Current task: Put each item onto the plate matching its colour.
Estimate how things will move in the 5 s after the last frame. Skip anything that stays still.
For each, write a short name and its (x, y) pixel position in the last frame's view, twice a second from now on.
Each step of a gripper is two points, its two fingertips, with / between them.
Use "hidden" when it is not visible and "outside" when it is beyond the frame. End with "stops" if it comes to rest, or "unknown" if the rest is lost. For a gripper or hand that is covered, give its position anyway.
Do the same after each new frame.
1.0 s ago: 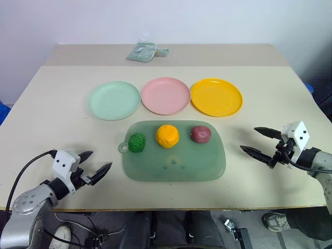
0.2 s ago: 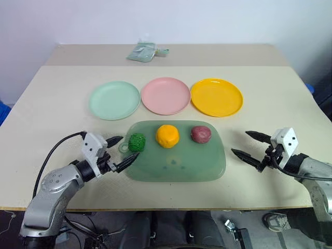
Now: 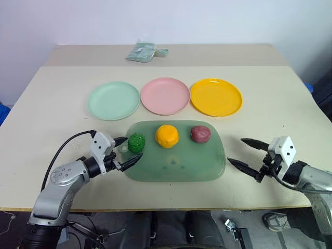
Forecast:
green bumpy vegetable: (136, 143) (139, 139) (115, 86) (115, 94) (115, 97) stops
yellow-orange round fruit: (168, 136) (168, 136) (168, 136) (168, 136) (168, 136) (181, 121) (197, 103) (213, 85) (219, 96) stops
purple-red round fruit: (201, 134) (201, 134) (201, 134) (201, 134) (201, 134) (201, 134) (201, 134) (201, 134) (201, 134) (198, 131) (185, 119)
left gripper: (128, 137)/(143, 154) (133, 137)/(145, 146) (108, 87)/(123, 90) (104, 91)/(123, 94) (139, 112)/(155, 126) (133, 125)/(147, 141) (133, 136)/(147, 154) (134, 147)/(147, 167) (134, 149)/(147, 169) (134, 148)/(147, 168) (120, 148)/(136, 166)
right gripper: (240, 139)/(227, 158) (228, 148)/(216, 170) (220, 138)/(209, 162) (220, 134)/(208, 157) (211, 121)/(199, 145) (202, 105)/(189, 124) (209, 93)/(197, 107) (216, 80)/(205, 90) (212, 92)/(198, 110) (204, 118)/(191, 131) (206, 117)/(193, 128)

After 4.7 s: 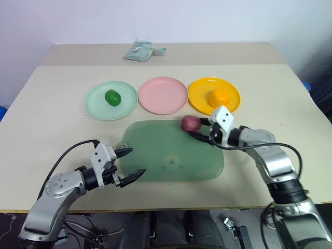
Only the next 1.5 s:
purple-red round fruit: (191, 124) (181, 116) (172, 108) (164, 101)
left gripper: (133, 149)/(146, 169) (112, 148)/(129, 164) (91, 147)/(112, 158) (75, 146)/(98, 154)
right gripper: (196, 118)/(183, 128) (213, 116)/(200, 128) (231, 114)/(217, 128) (245, 112)/(230, 128)

